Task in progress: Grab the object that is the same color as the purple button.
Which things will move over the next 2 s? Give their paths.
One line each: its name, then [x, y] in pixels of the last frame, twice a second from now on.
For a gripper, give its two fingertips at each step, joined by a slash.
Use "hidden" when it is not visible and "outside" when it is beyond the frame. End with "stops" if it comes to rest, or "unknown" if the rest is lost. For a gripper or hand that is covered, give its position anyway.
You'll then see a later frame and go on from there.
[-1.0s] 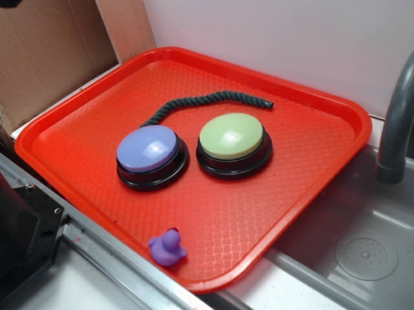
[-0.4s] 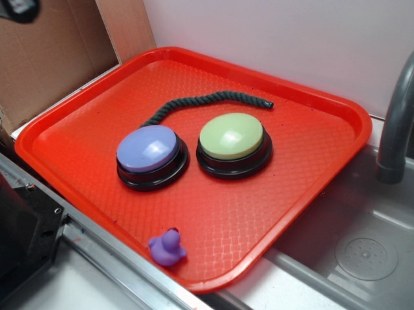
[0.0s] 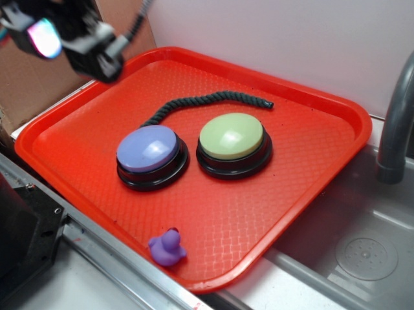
robot's right gripper: [53, 57]/[100, 74] [127, 152]/[176, 172] [156, 233]/[203, 257] [166, 258]/[207, 277] [161, 257]/[191, 269]

